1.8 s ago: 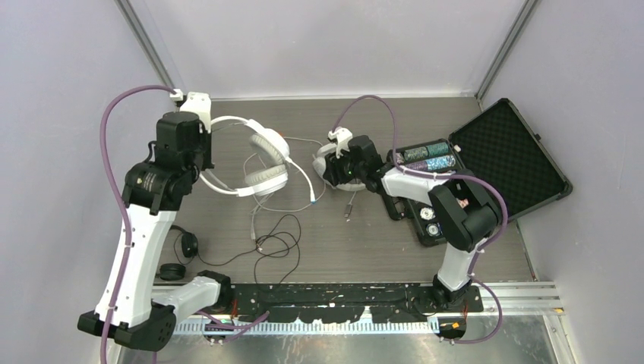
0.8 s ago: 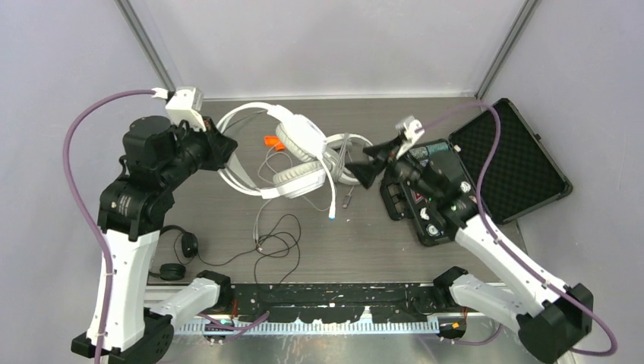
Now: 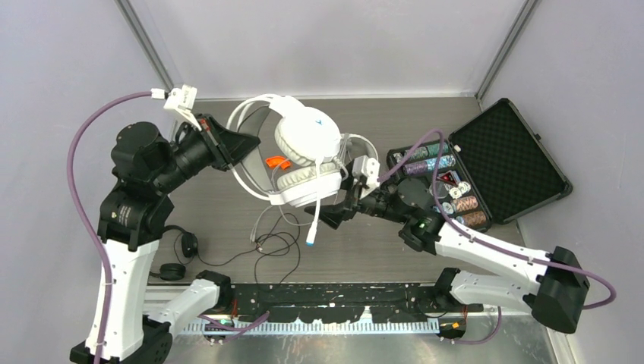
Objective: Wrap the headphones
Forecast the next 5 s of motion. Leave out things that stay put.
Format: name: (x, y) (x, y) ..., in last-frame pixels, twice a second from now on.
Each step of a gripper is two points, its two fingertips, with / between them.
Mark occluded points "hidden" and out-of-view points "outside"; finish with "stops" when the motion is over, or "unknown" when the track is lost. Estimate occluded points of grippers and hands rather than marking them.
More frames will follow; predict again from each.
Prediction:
white headset with boom microphone and cable: (288, 153) (293, 161) (291, 176) (286, 216) (287, 225) (288, 234) (287, 234) (283, 218) (278, 201) (276, 179) (278, 165)
robot's left gripper: (256, 137)/(258, 137) (272, 141)/(273, 141) (277, 148)/(278, 149) (285, 181)/(285, 182) (284, 196)/(285, 198) (274, 203)/(275, 205) (258, 196)/(260, 198) (246, 184)/(248, 185) (236, 174)/(238, 175) (226, 159)/(229, 160) (229, 154)/(232, 154)
robot's right gripper: (306, 206)/(313, 180) (298, 194)/(300, 187) (286, 196)/(286, 196) (287, 184)/(287, 183) (306, 166)/(306, 165) (316, 166)/(316, 166) (325, 174)/(325, 174) (306, 189)/(306, 189) (289, 198)/(290, 197) (282, 197)/(282, 196) (274, 193)/(274, 191)

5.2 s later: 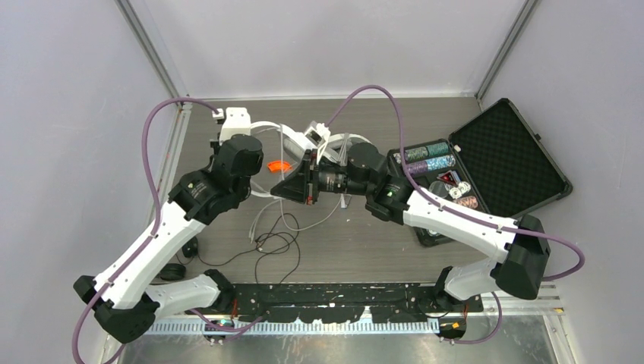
white headset with boom microphone and cable: (279, 162) (270, 152) (261, 136) (262, 133) (269, 132) (268, 130) (270, 132) (271, 134) (273, 135) (283, 146) (276, 150)
robot's left gripper: (229, 152)/(232, 152) (212, 136)/(215, 136) (202, 130)/(206, 129) (214, 139)/(217, 138) (218, 133)/(221, 131) (215, 137)/(218, 136) (214, 138)/(217, 137) (223, 139)/(226, 138) (226, 140)/(229, 139) (232, 143)/(235, 143) (244, 154)/(246, 155)
robot's right gripper: (271, 192)/(272, 191) (287, 186)/(287, 186) (270, 201)/(271, 199) (265, 200)/(266, 198) (271, 206)/(273, 203) (266, 207)/(270, 195) (271, 195)/(271, 194) (271, 205)/(273, 198) (262, 211)/(263, 202) (283, 187)/(283, 186) (298, 175)/(298, 175)

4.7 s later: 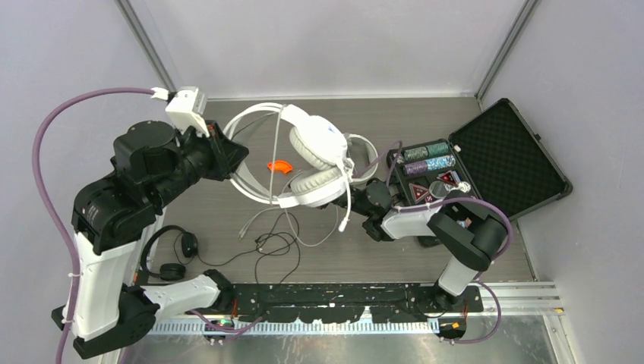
white headset with boom microphone and cable: (291, 155) (261, 145) (282, 165) (309, 197) (303, 224) (309, 214) (314, 211) (315, 212) (315, 214) (313, 213) (311, 210)
robot's left gripper: (244, 148)/(247, 148) (218, 152)/(221, 152) (249, 148)/(252, 148) (284, 175)/(286, 177) (289, 181)/(290, 184) (298, 168)/(298, 171) (306, 158)/(307, 161) (307, 163)/(307, 166) (305, 164)/(305, 167) (301, 164)/(302, 167) (300, 153)/(301, 156)
robot's right gripper: (291, 181)/(291, 181) (297, 176)/(297, 176) (296, 179)/(296, 178) (309, 172)/(309, 172) (327, 205)/(327, 205) (339, 211)/(339, 211) (348, 210)/(348, 210) (350, 216)/(350, 216) (351, 218)/(352, 218) (350, 219)/(350, 219) (342, 216)/(342, 216)

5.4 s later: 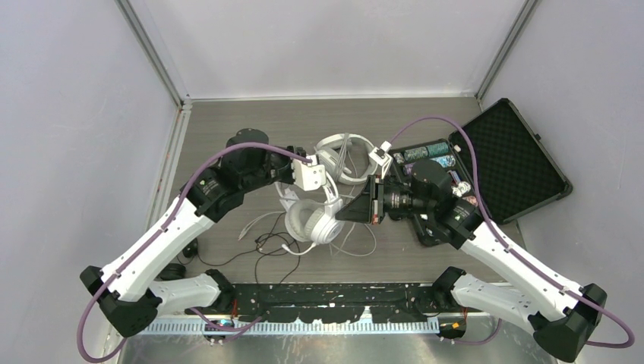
white headset with boom microphone and cable: (310, 206) (306, 201) (304, 192) (305, 179) (306, 166) (309, 153) (314, 144) (319, 136) (323, 130) (322, 129) (317, 129)
robot's left gripper: (300, 150)/(301, 153) (293, 149)/(294, 152) (281, 149)/(282, 152) (272, 151)/(274, 153) (263, 145)/(266, 146) (261, 146)/(264, 147) (269, 144)/(272, 144) (273, 137)/(276, 137) (277, 134)/(280, 133) (275, 133)/(278, 133) (271, 134)/(274, 134)
robot's right gripper: (337, 215)/(337, 214) (332, 206)/(332, 206) (320, 190)/(320, 190) (315, 185)/(315, 185) (314, 181)/(314, 181) (310, 191)/(311, 190) (304, 201)/(306, 199) (311, 207)/(314, 202) (312, 210)/(316, 202) (313, 213)/(314, 211) (316, 208)/(316, 208)

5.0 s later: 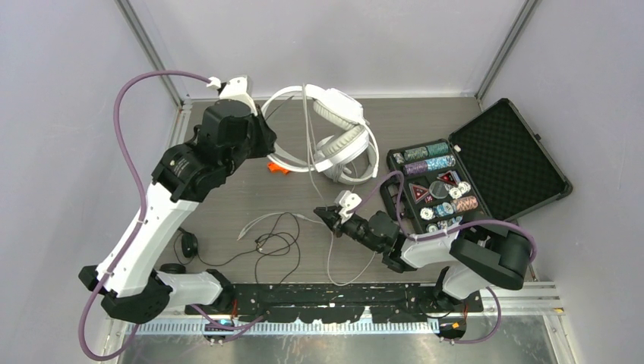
white headset with boom microphone and cable: (317, 129) (321, 146) (325, 167) (329, 163) (331, 171) (315, 228) (301, 229) (301, 229) (299, 223) (292, 219) (288, 212)
robot's left gripper: (271, 134)/(274, 134) (282, 149)/(285, 149) (288, 159)/(290, 160) (288, 152)/(291, 153) (295, 155)/(297, 156) (299, 180)/(300, 183) (296, 177)/(296, 181) (309, 172)/(308, 175) (310, 165)/(309, 168) (289, 159)/(289, 162) (270, 157)/(271, 160)
robot's right gripper: (315, 208)/(316, 208) (322, 200)/(323, 199) (330, 197)/(331, 196) (334, 198)/(335, 197) (331, 196)/(331, 196) (330, 216)/(330, 215) (332, 234)/(332, 234) (331, 239)/(331, 238) (324, 241)/(325, 241) (314, 237)/(314, 237) (314, 236)/(314, 236)

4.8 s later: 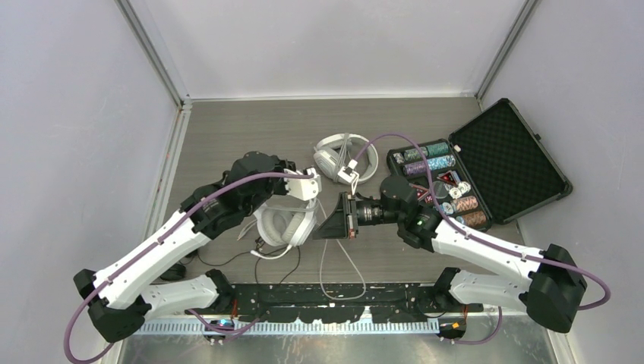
white headset with boom microphone and cable: (288, 215) (290, 206) (295, 186) (300, 171) (305, 169) (308, 167) (316, 151) (319, 138) (317, 135) (315, 131) (313, 130)
robot's left gripper: (275, 157)/(275, 160) (260, 159)/(262, 161) (254, 156)/(256, 157) (256, 158)/(259, 159) (260, 159)/(263, 159) (264, 160)/(267, 160) (269, 157)/(272, 157) (271, 142)/(275, 142) (271, 140)/(274, 139) stops
robot's right gripper: (313, 236)/(313, 236) (309, 233)/(309, 232) (301, 215)/(301, 214) (301, 199)/(302, 199) (294, 194)/(295, 194) (294, 194)/(295, 193) (297, 202)/(299, 200) (299, 211)/(303, 204) (294, 209)/(305, 190) (292, 198)/(305, 181) (299, 186)/(299, 186)

